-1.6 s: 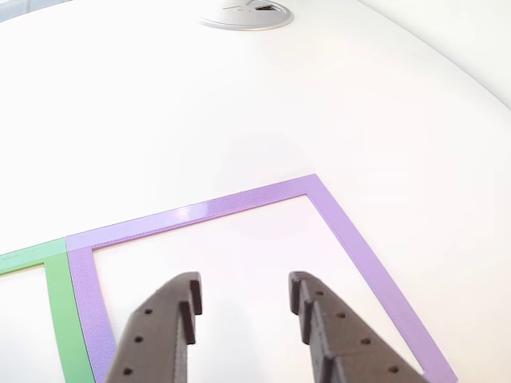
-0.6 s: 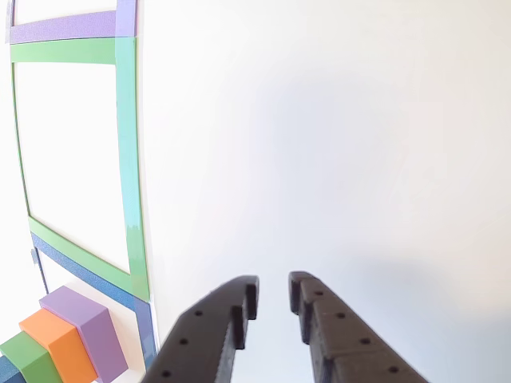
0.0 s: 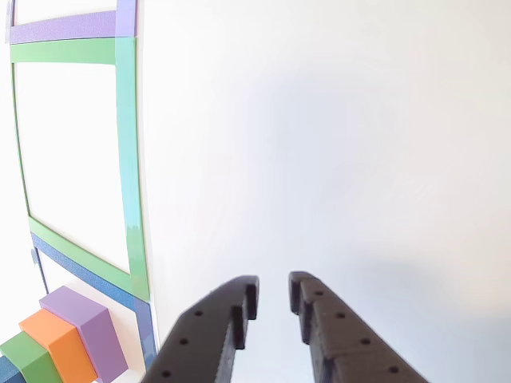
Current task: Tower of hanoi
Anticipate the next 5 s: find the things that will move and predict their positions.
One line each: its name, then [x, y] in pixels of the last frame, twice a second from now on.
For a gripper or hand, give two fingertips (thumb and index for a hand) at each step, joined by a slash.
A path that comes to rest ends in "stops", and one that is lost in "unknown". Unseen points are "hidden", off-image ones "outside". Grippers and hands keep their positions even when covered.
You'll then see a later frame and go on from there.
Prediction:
green block: [32, 363] [32, 363] [32, 363] [32, 363] [32, 363] [5, 363] hidden hidden hidden hidden hidden
orange block: [60, 350] [60, 350] [60, 350] [60, 350] [61, 350] [30, 348] hidden hidden hidden hidden hidden
large purple block: [85, 334] [85, 334] [85, 334] [85, 334] [85, 334] [54, 333] hidden hidden hidden hidden hidden
human hand: outside outside outside outside [99, 365]/[16, 298] [90, 342]/[20, 299] outside outside outside outside outside

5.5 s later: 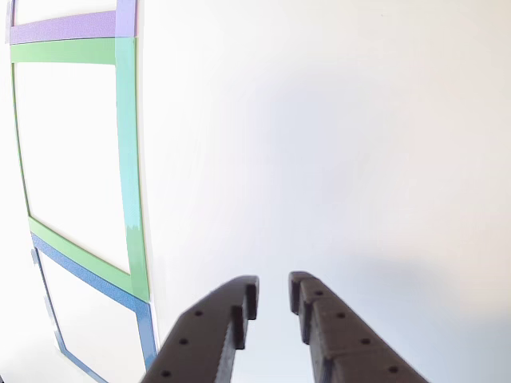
small blue cube: hidden hidden hidden [332, 48] [303, 232] [248, 238] [201, 255] [163, 294] [167, 290] [191, 285] [218, 290]
green block: hidden hidden hidden [345, 66] [299, 255] [244, 262] [201, 282] [166, 324] [170, 326] [194, 326] [223, 334]
orange block: hidden hidden hidden [358, 86] [297, 274] [242, 282] [202, 304] [171, 348] [175, 356] [197, 358] [222, 365]
large purple block: hidden hidden hidden [368, 105] [293, 290] [240, 298] [203, 323] [174, 368] [178, 378] [198, 378] [220, 380]
black robot gripper: [252, 278]/[296, 274] [252, 278]/[296, 274] [252, 279]/[296, 275] [253, 279]/[296, 275] [252, 278]/[296, 274] [189, 280]/[296, 274] [76, 285]/[296, 274] [42, 291]/[296, 274] [43, 291]/[296, 274] [56, 289]/[297, 274] [79, 284]/[298, 274]

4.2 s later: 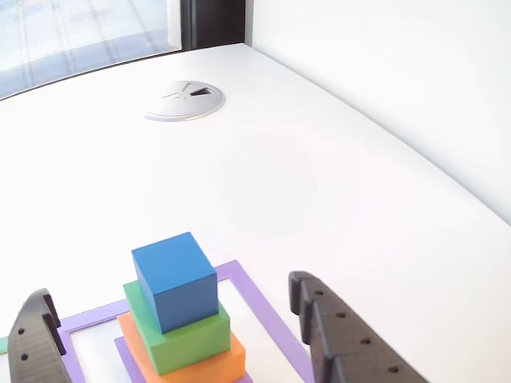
small blue cube: [175, 282] [202, 287] [229, 292] [251, 297] stops
green block: [177, 321] [206, 329] [234, 337] [259, 345] [266, 355] [278, 348] [306, 267] [362, 239] [422, 228] [476, 243] [505, 236]
orange block: [182, 353] [207, 361] [232, 368] [254, 375] [261, 379] [274, 366] [297, 287] [353, 253] [408, 241] [456, 267] [491, 275]
large purple block: [184, 377] [207, 379] [229, 381] [248, 381] [253, 381] [264, 370] [292, 301] [344, 264] [396, 249] [438, 286] [472, 306]
black robot gripper: [43, 291]/[296, 274] [65, 287]/[297, 274] [88, 283]/[298, 274] [124, 278]/[299, 274] [200, 275]/[299, 274] stops

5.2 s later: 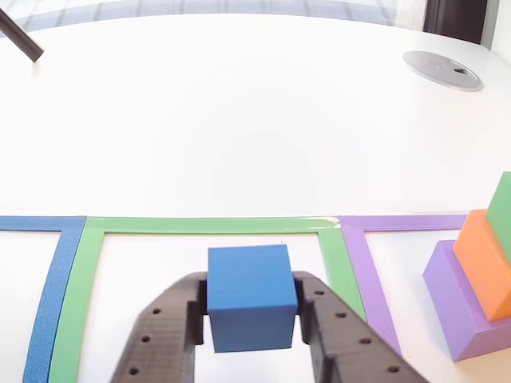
small blue cube: [252, 298] [251, 301] [251, 303] [226, 351] [192, 337] [148, 249] [124, 214] hidden hidden hidden hidden
green block: [508, 219] hidden hidden hidden [433, 263] [320, 182] [247, 159] [202, 211] [152, 292] [141, 329] [176, 322]
orange block: [500, 265] hidden hidden hidden [416, 287] [313, 197] [246, 176] [204, 232] [159, 315] [151, 358] [181, 357]
large purple block: [481, 299] [494, 285] [507, 271] [467, 319] [400, 303] [305, 208] [243, 190] [204, 249] [162, 335] [155, 377] [182, 379]
black robot gripper: [200, 274]/[299, 274] [170, 275]/[299, 274] [140, 276]/[299, 274] [175, 276]/[297, 275] [217, 277]/[296, 275] [249, 279]/[296, 276] [201, 282]/[296, 276] [80, 290]/[296, 275] [18, 298]/[296, 274] stops

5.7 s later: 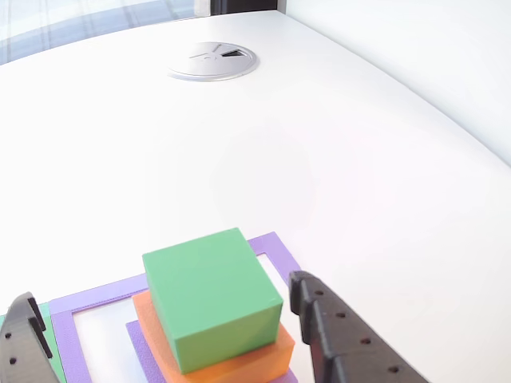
small blue cube: hidden hidden hidden hidden hidden hidden [328, 263] [367, 298] [439, 356] [495, 369] [507, 373]
green block: [212, 300] [222, 295] [231, 292] [236, 290] [236, 290] [236, 290] [236, 290] [236, 290] [236, 290] [236, 290] [235, 296]
orange block: [213, 337] [221, 333] [235, 334] [259, 346] [311, 304] [379, 246] [436, 269] hidden hidden hidden hidden
large purple block: [212, 368] [219, 365] [231, 366] [252, 374] [302, 321] [368, 254] [423, 275] hidden hidden hidden hidden
black robot gripper: [27, 295]/[296, 274] [94, 281]/[296, 274] [153, 276]/[297, 274] [169, 274]/[298, 274] [169, 275]/[297, 275] [169, 276]/[297, 276] [169, 275]/[298, 275] [169, 275]/[298, 275] [169, 274]/[298, 274] [169, 274]/[298, 274] [157, 276]/[298, 274]

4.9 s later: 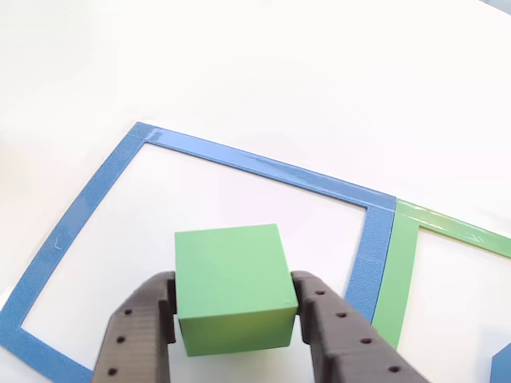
small blue cube: [507, 372] [505, 378] [389, 297] [272, 217] [210, 224] [184, 289] [158, 355] [178, 336] [198, 317] [217, 309] [236, 309]
green block: [236, 290] [234, 339] [172, 278] [110, 217] hidden hidden hidden hidden hidden hidden hidden
orange block: hidden hidden hidden [391, 165] [403, 192] [423, 235] [443, 279] [470, 259] [496, 239] [508, 229] [509, 226]
large purple block: hidden hidden hidden [379, 174] [389, 204] [405, 255] [422, 306] [452, 293] [481, 281] [496, 277] [501, 279]
black robot gripper: [169, 274]/[298, 274] [79, 283]/[296, 274] [150, 281]/[296, 275] [221, 279]/[296, 275] [202, 281]/[296, 275] [125, 286]/[296, 275] [47, 291]/[296, 274] [52, 290]/[296, 274] [56, 288]/[296, 274] [94, 284]/[297, 274] [154, 279]/[297, 274]

